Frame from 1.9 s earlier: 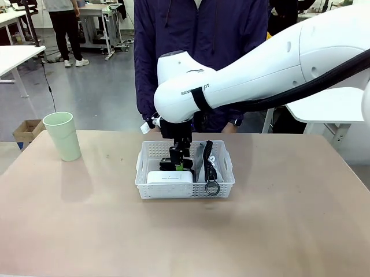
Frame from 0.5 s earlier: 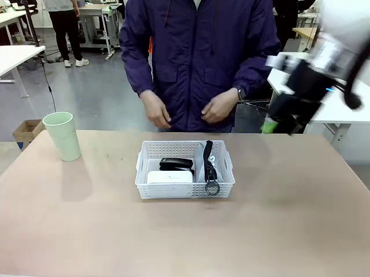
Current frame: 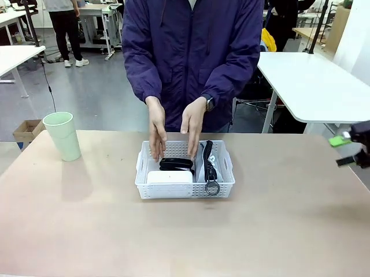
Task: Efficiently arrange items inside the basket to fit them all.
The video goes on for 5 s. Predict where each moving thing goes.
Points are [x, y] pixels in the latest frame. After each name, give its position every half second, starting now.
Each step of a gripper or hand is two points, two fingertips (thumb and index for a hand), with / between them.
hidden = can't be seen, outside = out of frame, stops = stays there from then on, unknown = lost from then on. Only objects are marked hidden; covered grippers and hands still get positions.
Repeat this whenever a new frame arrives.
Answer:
black stapler: [176, 165] [171, 170] [172, 174] stops
hand on the left: [165, 140]/[157, 159] [163, 149]/[150, 168] [161, 155]/[149, 171] [162, 125]/[163, 135] [155, 132]/[151, 139] [140, 137]/[136, 145] [140, 136]/[137, 144] [140, 135]/[137, 143] [147, 135]/[144, 143] [155, 135]/[152, 143] [159, 134]/[155, 142]
hand on the right: [183, 132]/[190, 155] [190, 141]/[188, 167] [194, 146]/[190, 170] [193, 124]/[186, 143] [196, 132]/[200, 139] [205, 135]/[208, 143] [205, 135]/[208, 144] [205, 137]/[208, 145] [211, 136]/[214, 145] [219, 136]/[222, 144] [223, 135]/[226, 144]
robot's left gripper: outside outside outside outside outside [4, 145]/[8, 155] [27, 143]/[23, 151] [29, 145]/[25, 151] [51, 156]/[45, 151] [58, 157]/[50, 149] [65, 160]/[55, 150]
robot's right gripper: [335, 161]/[327, 142] [346, 176]/[347, 155] [346, 172]/[346, 151] stops

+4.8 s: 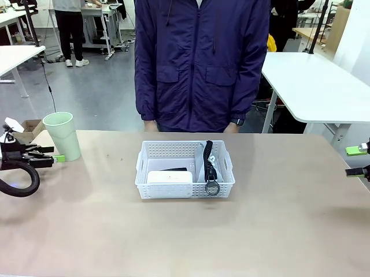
light green cup: [62, 136] [62, 136] [63, 136] [65, 136] [66, 136] [63, 137] [47, 143] [31, 148] [25, 151] [41, 146] [114, 138]
robot's left gripper: [62, 158]/[53, 149] [67, 159]/[58, 149] [72, 154]/[63, 144] [73, 146]/[65, 136] [73, 139]/[66, 131] [73, 138]/[67, 130] [72, 136]/[71, 135] [30, 151]/[36, 146] [25, 149]/[33, 142] [30, 153]/[36, 144] [118, 143]/[117, 125]

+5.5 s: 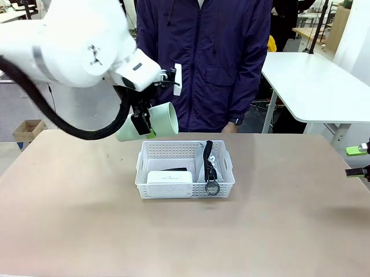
light green cup: [147, 123] [159, 132] [166, 143] [168, 150] [170, 154] [171, 159] stops
robot's left gripper: [152, 135]/[153, 115] [161, 141]/[161, 121] [171, 153]/[169, 135] [172, 161]/[172, 144] [175, 163]/[174, 146] [175, 165]/[175, 145] [175, 159]/[174, 139] [166, 150]/[166, 132] [70, 131]/[81, 122] outside/[1, 150] [12, 146]/[24, 157]

